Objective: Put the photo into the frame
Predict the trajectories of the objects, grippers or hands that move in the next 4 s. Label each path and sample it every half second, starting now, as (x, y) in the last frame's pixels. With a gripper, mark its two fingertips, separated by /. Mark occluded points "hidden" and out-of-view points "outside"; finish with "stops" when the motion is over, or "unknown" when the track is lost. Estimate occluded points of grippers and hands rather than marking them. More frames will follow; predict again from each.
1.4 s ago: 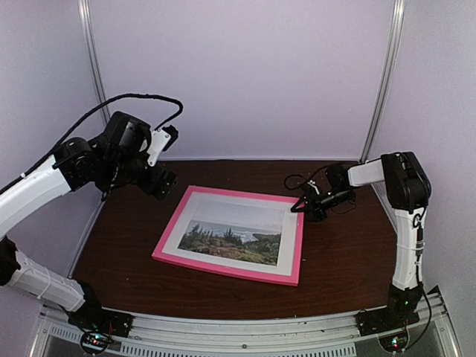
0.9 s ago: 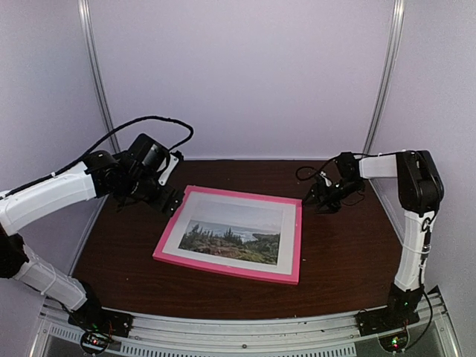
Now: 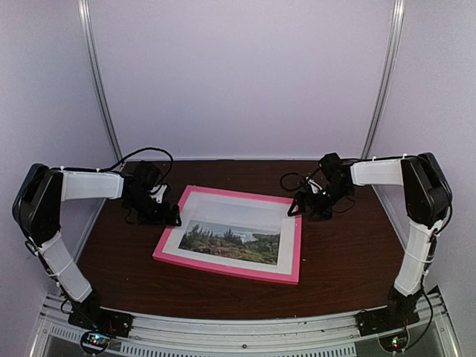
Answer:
pink picture frame with photo: (234, 234) (235, 234) (241, 234) (245, 234) stops
robot's left gripper: (157, 223)/(180, 224) (165, 228)/(184, 227) (174, 235)/(189, 234) (167, 225)/(188, 226) (138, 191)/(165, 195) (119, 191)/(148, 196) (103, 196)/(132, 198) stops
robot's right gripper: (289, 214)/(308, 219) (286, 215)/(306, 220) (285, 205)/(304, 211) (295, 196)/(317, 199) (319, 186)/(346, 181) (344, 186)/(373, 182) (351, 184)/(381, 182) (352, 187)/(381, 184) (351, 188)/(380, 185)

